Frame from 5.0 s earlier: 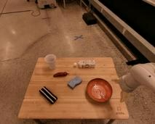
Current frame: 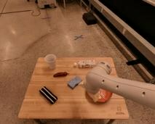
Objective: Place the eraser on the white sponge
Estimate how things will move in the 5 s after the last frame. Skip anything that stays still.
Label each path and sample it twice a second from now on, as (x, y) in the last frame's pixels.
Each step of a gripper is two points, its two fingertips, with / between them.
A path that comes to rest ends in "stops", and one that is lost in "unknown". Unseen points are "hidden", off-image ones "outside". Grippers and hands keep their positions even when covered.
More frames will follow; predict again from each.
robot gripper: (79, 84)/(95, 102) (76, 85)/(91, 101) (72, 86)/(87, 100) (69, 87)/(82, 99) (65, 88)/(78, 98) (62, 88)/(74, 97) (58, 89)/(69, 96) (54, 90)/(65, 95) (51, 91)/(60, 94) (47, 92)/(56, 93) (44, 93)/(52, 92)

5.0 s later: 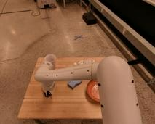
black eraser with white stripes: (48, 92) (49, 91) (51, 89) (52, 88) (54, 86) (55, 85) (56, 83) (58, 82) (59, 80) (61, 78) (62, 77)
robot gripper: (44, 93)/(52, 92) (45, 91)/(54, 90) (47, 89)/(56, 88) (49, 86)/(58, 87) (50, 84)/(60, 85) (52, 82)/(62, 83) (53, 80)/(64, 81) (55, 78)/(67, 79) (57, 76)/(69, 77) (58, 74)/(71, 75) (60, 71)/(73, 73)

